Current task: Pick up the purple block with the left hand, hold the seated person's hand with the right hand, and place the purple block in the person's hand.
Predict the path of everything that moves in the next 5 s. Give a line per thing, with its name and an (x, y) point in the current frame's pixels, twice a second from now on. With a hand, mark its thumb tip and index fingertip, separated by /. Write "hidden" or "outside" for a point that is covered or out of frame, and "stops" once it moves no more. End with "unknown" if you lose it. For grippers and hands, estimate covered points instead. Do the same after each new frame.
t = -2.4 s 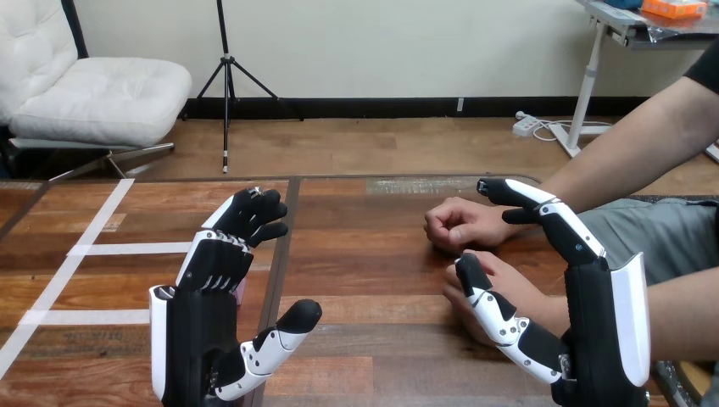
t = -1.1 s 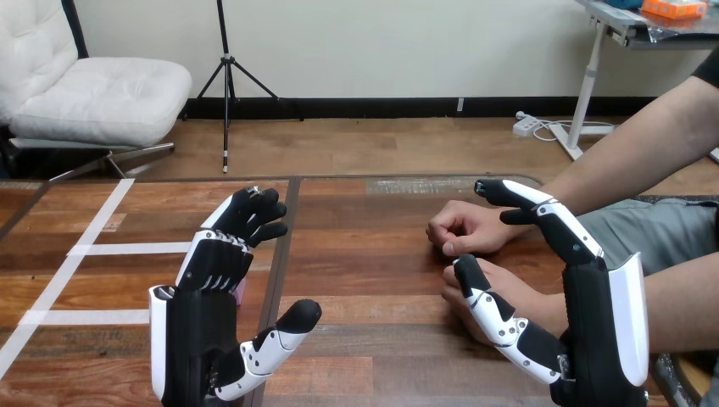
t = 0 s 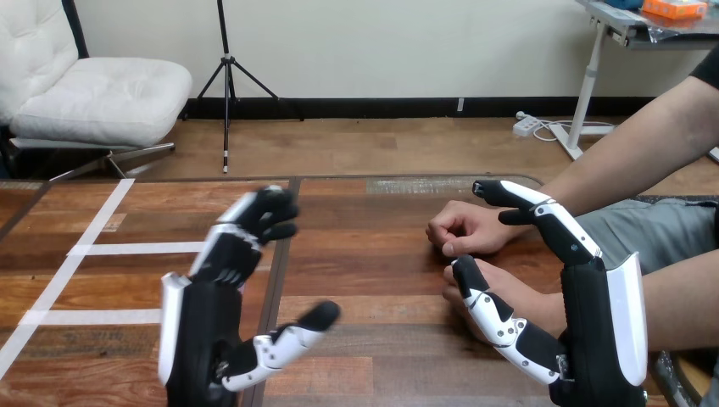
left robot hand: (335, 307)/(288, 195) (306, 317)/(281, 196) (277, 299)/(253, 174) (261, 276)/(230, 153) (264, 274)/(238, 155) (268, 272)/(246, 157) (270, 278)/(252, 169) (271, 286)/(259, 183) (273, 293)/(265, 198) (271, 293)/(262, 202) (269, 293)/(260, 206)

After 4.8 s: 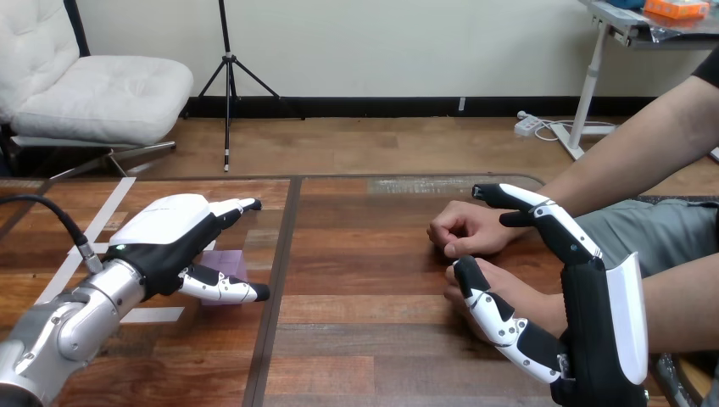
purple block: (222, 278) (222, 278) (222, 278) (222, 278) (222, 278) (222, 278) (222, 278) (224, 278) (226, 279) (228, 285) (230, 293)
left robot hand: (270, 292)/(261, 205) (267, 295)/(258, 208) (266, 299)/(257, 213) (264, 303)/(255, 217) (263, 305)/(253, 218) (264, 310)/(252, 224) (268, 315)/(254, 232) (269, 310)/(256, 234) (267, 301)/(257, 235) (265, 296)/(257, 243) (263, 296)/(256, 255)
right robot hand: (461, 260)/(472, 191) (461, 260)/(472, 192) (460, 260)/(470, 196) (460, 261)/(468, 199) (460, 261)/(467, 201) (460, 261)/(467, 202) stops

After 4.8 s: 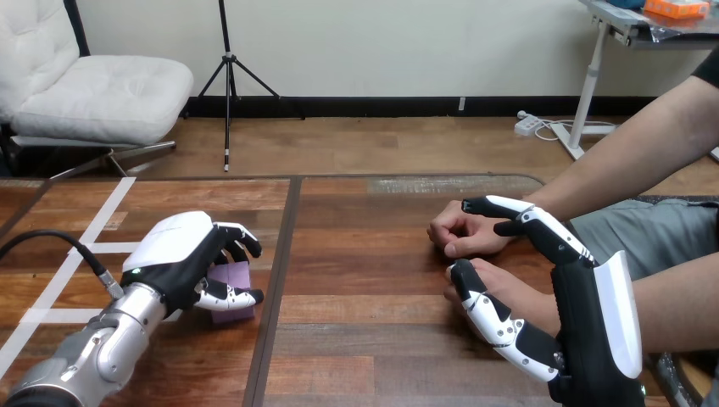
purple block: (230, 292) (230, 293) (229, 295) (228, 293) (232, 284) (236, 278) (239, 278) (242, 279) (251, 280) (260, 281) (265, 279)
left robot hand: (263, 296)/(257, 254) (264, 297)/(254, 256) (265, 299)/(252, 259) (264, 297)/(251, 257) (269, 287)/(254, 245) (275, 281)/(257, 237) (277, 281)/(260, 236) (280, 281)/(262, 235) (286, 279)/(266, 234) (293, 276)/(270, 233) (298, 275)/(274, 231)
right robot hand: (457, 263)/(462, 206) (460, 262)/(465, 205) (463, 261)/(467, 205) (462, 262)/(466, 205) (462, 262)/(465, 205) (461, 262)/(465, 204) (461, 261)/(466, 203) (461, 261)/(466, 201) (453, 274)/(462, 203) (446, 286)/(458, 205) (471, 324)/(478, 226)

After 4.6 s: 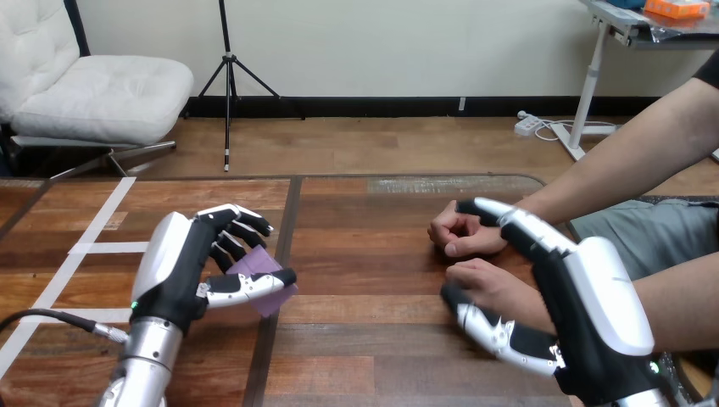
right robot hand: (445, 289)/(457, 206) (477, 333)/(483, 232) (510, 377)/(509, 257) (530, 368)/(521, 248) (541, 368)/(529, 254) (552, 369)/(537, 260) (560, 371)/(538, 267) (565, 373)/(539, 278) (570, 378)/(544, 287) (569, 378)/(547, 292) (567, 373)/(549, 292)

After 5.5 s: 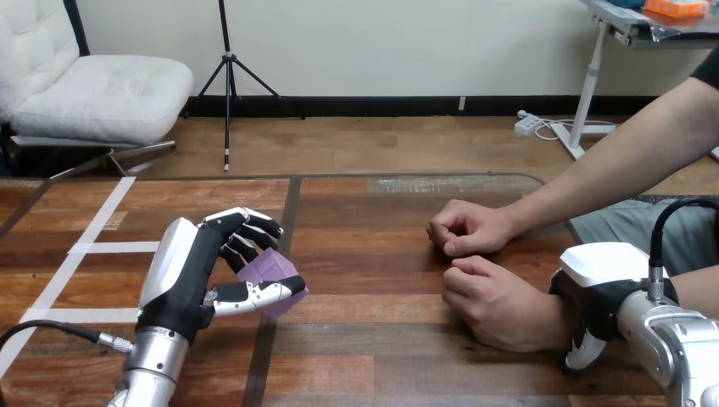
purple block: (273, 283) (273, 283) (273, 283) (273, 283) (274, 284) (274, 284) (276, 284) (282, 284) (287, 283) stops
left robot hand: (304, 282)/(281, 236) (304, 282)/(281, 236) (304, 282)/(282, 236) (304, 282)/(282, 236) (305, 282)/(283, 236) (306, 283)/(283, 236) (308, 283)/(285, 236) (312, 283)/(291, 235) (317, 283)/(296, 234) stops
right robot hand: (565, 367)/(552, 292) (561, 365)/(550, 292) (560, 363)/(548, 292) (556, 361)/(545, 290) (554, 359)/(544, 289) (555, 357)/(545, 289) (555, 354)/(545, 288) (550, 346)/(541, 281) (545, 339)/(537, 274) (540, 332)/(533, 268) (537, 331)/(530, 266)
person's left hand: (453, 263)/(448, 282) (452, 264)/(446, 284) (451, 265)/(445, 284) (448, 265)/(444, 284) (446, 265)/(442, 284) (445, 265)/(440, 284) (442, 265)/(435, 286) (432, 262)/(413, 294) (422, 259)/(391, 303) (414, 257)/(373, 311) (412, 262)/(365, 320)

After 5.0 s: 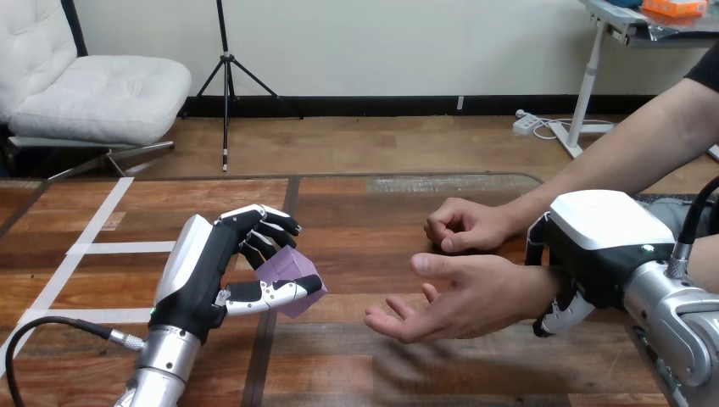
purple block: (291, 282) (293, 282) (297, 284) (304, 284) (317, 285) (331, 287) (345, 290) (351, 294) (354, 299) stops
left robot hand: (320, 282)/(299, 232) (322, 283)/(301, 234) (326, 285)/(306, 235) (333, 286)/(313, 235) (346, 290)/(327, 235) (362, 296)/(345, 236) (378, 301)/(363, 237) (387, 308)/(373, 242) (394, 316)/(381, 247) (401, 322)/(388, 252) (402, 322)/(389, 252)
right robot hand: (537, 331)/(530, 266) (534, 331)/(525, 265) (530, 327)/(519, 261) (523, 320)/(508, 254) (514, 316)/(495, 250) (505, 315)/(487, 250) (495, 314)/(478, 249) (490, 314)/(473, 250) (485, 314)/(468, 252) stops
person's left hand: (412, 262)/(365, 320) (410, 265)/(362, 322) (406, 263)/(356, 321) (398, 257)/(349, 319) (388, 254)/(341, 323) (375, 252)/(332, 328) (362, 250)/(323, 334) (355, 261)/(322, 339) (349, 275)/(324, 344) (345, 286)/(325, 349) (345, 286)/(325, 349)

